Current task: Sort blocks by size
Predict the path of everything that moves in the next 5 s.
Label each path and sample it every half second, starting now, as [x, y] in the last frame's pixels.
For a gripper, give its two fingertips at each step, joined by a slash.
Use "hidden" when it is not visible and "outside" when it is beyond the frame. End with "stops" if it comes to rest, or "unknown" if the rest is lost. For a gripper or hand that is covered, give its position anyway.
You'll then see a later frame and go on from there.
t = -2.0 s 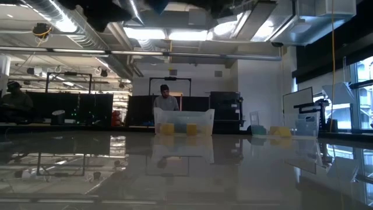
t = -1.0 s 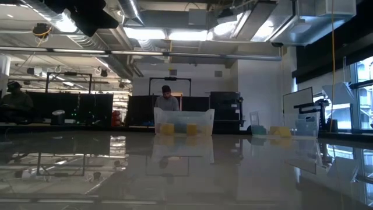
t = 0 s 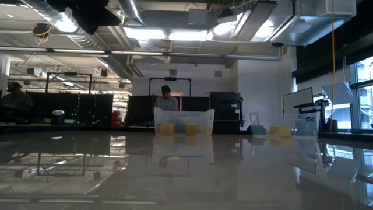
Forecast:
robot's left gripper: [118, 22]/[107, 6] [118, 22]/[107, 6] [118, 22]/[107, 6] [119, 21]/[106, 6] [88, 13]/outside outside outside outside outside outside outside
robot's right gripper: outside outside outside outside/[299, 13] [228, 74]/[238, 71] [219, 108]/[228, 101] [216, 104]/[225, 97] [211, 102]/[220, 95] [208, 102]/[217, 95] [209, 102]/[217, 95] [209, 73]/[214, 71]

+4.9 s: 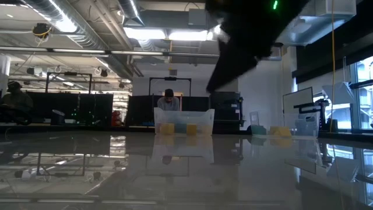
robot's right gripper: [210, 90]/[217, 86] outside/[188, 3] outside outside outside outside outside outside outside outside outside

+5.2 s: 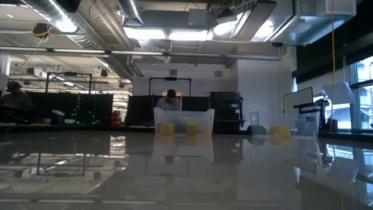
robot's left gripper: outside outside outside outside [88, 3]/outside [89, 4]/outside [90, 3]/outside [54, 51]/[26, 31] outside outside outside
robot's right gripper: outside outside outside outside outside outside [371, 2]/outside [244, 83]/[250, 76] [234, 100]/[240, 90] stops

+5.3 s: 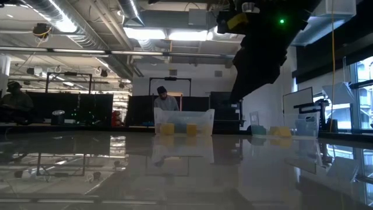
robot's right gripper: [233, 99]/[239, 90] [232, 98]/[238, 89] [198, 84]/[202, 75] [128, 14]/[137, 17] outside outside outside outside outside outside outside

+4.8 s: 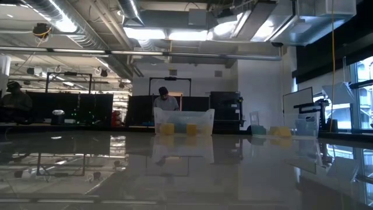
robot's left gripper: outside outside outside outside outside outside outside [72, 14]/outside [74, 23]/[62, 9] stops

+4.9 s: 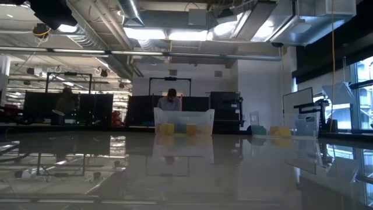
robot's left gripper: [75, 23]/[63, 10] [75, 23]/[63, 10] [75, 23]/[63, 10] [75, 23]/[63, 10] [76, 22]/[62, 10] [81, 13]/[62, 1] outside outside outside outside outside
robot's right gripper: outside outside outside outside outside [249, 14]/[254, 21] [221, 78]/[224, 71] [219, 81]/[222, 73] [219, 81]/[222, 73] [219, 81]/[222, 73] [233, 74]/[232, 72]

